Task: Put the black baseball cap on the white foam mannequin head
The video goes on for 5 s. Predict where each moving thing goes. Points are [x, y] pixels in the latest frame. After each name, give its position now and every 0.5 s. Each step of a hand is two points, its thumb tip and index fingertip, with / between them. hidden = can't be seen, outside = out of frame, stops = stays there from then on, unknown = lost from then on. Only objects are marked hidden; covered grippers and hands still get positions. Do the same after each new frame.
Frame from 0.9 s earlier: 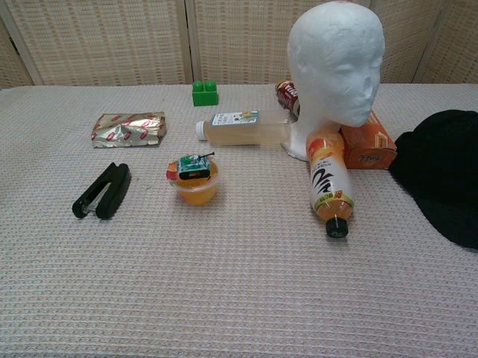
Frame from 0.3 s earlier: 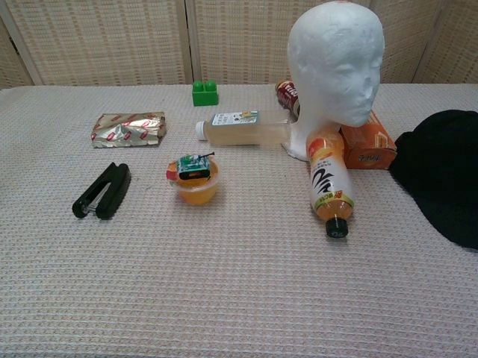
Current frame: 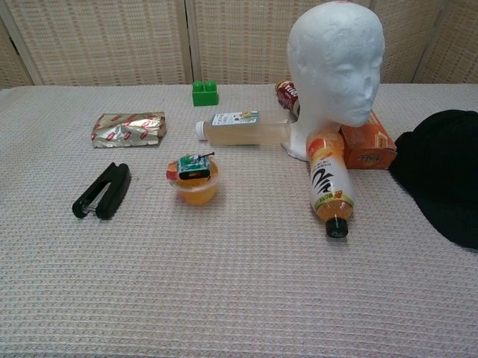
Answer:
black baseball cap: [453, 175] [453, 175] [453, 175] [453, 175] [453, 174] [455, 168] [460, 153] [469, 120] [471, 78] [437, 15] [340, 0]

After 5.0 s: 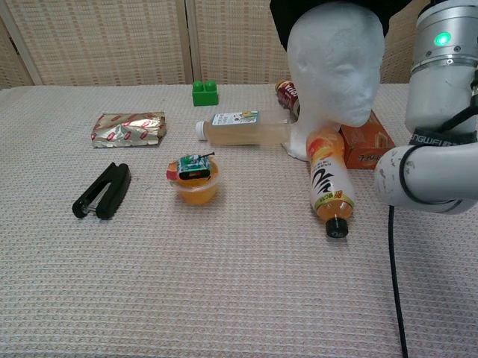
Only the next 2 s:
black baseball cap: [340, 0] [333, 7] [340, 34] [341, 45] [341, 46]
five-fingered robot hand: outside [359, 15]/[363, 0] [368, 66]/[372, 49] [397, 87]/[449, 0] outside

